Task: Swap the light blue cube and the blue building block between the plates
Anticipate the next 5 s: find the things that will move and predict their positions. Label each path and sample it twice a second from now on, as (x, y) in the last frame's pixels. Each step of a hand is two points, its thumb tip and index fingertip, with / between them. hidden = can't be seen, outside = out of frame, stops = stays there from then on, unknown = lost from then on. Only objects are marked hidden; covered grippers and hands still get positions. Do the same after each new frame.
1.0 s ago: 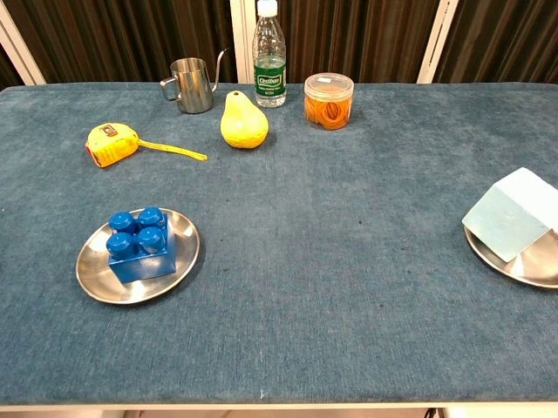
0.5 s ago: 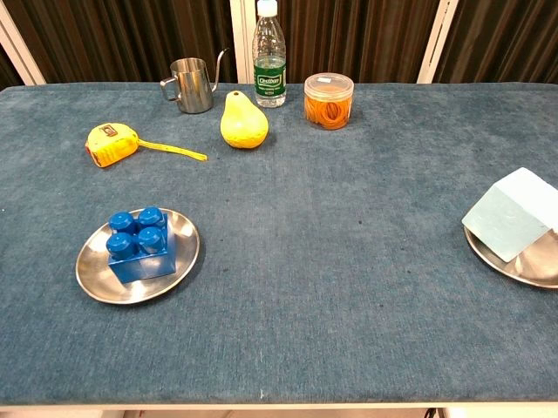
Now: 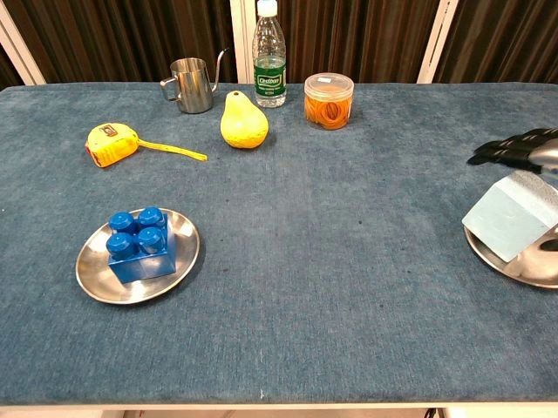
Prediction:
light blue cube: (514, 214) (476, 178) (360, 178) (290, 185) stops
blue building block: (141, 246) (141, 246) (141, 246) (141, 246) (141, 246) (141, 246) (141, 246) (160, 236) (312, 288) (333, 291) (342, 292)
left robot hand: outside outside outside outside outside (125, 310)/(160, 186) (142, 287)/(167, 187) (173, 254)/(182, 200) (327, 320)/(338, 253) (361, 251)/(381, 135) (337, 185)/(347, 68)
right robot hand: (541, 246)/(468, 162) (488, 210)/(442, 137) (370, 208)/(334, 144) (325, 210)/(274, 137) outside outside outside outside outside outside outside

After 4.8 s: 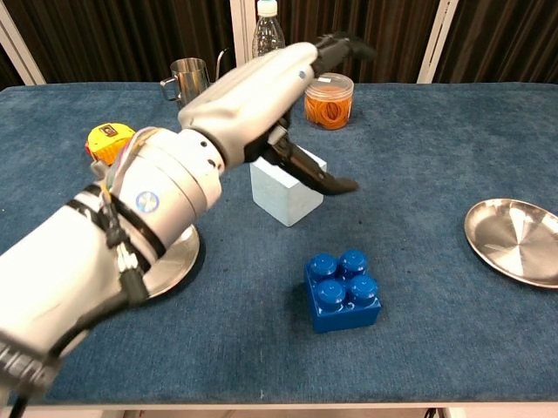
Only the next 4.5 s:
light blue cube: (289, 183) (289, 183) (290, 175) (223, 172) (159, 207) (146, 231) stops
blue building block: (342, 292) (342, 292) (342, 292) (342, 292) (342, 292) (342, 292) (342, 292) (344, 288) (402, 223) (491, 203)
left robot hand: (357, 185)/(374, 55) (308, 185)/(307, 89) (310, 185)/(304, 121) (241, 191)/(241, 128) (158, 234)/(177, 146) (79, 254)/(105, 128) (6, 245)/(29, 85) outside outside outside
right robot hand: outside outside outside outside outside outside (469, 312)/(376, 207) (352, 330)/(286, 253) (394, 259)/(367, 219) (482, 236)/(458, 198)

